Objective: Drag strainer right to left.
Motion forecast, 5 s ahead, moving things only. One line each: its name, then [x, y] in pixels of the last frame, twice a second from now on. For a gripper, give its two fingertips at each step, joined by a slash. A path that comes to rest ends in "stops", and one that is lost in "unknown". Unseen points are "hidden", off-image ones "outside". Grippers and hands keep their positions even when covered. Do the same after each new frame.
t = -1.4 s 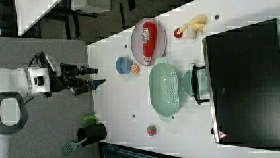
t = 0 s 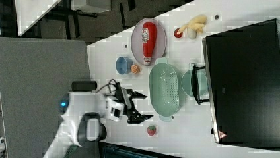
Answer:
green oval strainer: [164, 89] [164, 89] [164, 89] [162, 89] [157, 89] [145, 93] [136, 94] [129, 93] [121, 93] [118, 93] [116, 94]
black robot gripper: [147, 97]/[154, 116] [156, 93]/[161, 111] [166, 89]/[169, 106] [164, 87]/[167, 104] [155, 86]/[157, 103] [144, 91]/[146, 106] [136, 90]/[138, 106] [129, 89]/[131, 105] [123, 87]/[124, 104] [113, 87]/[114, 104] [102, 86]/[104, 104]

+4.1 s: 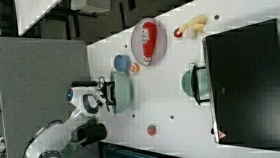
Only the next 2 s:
green oval strainer: [120, 93] [118, 94] [116, 95] [114, 96] [114, 96]
black robot gripper: [122, 87]/[123, 103] [111, 87]/[113, 104] [100, 86]/[103, 104] [89, 86]/[93, 104] [84, 81]/[93, 103]

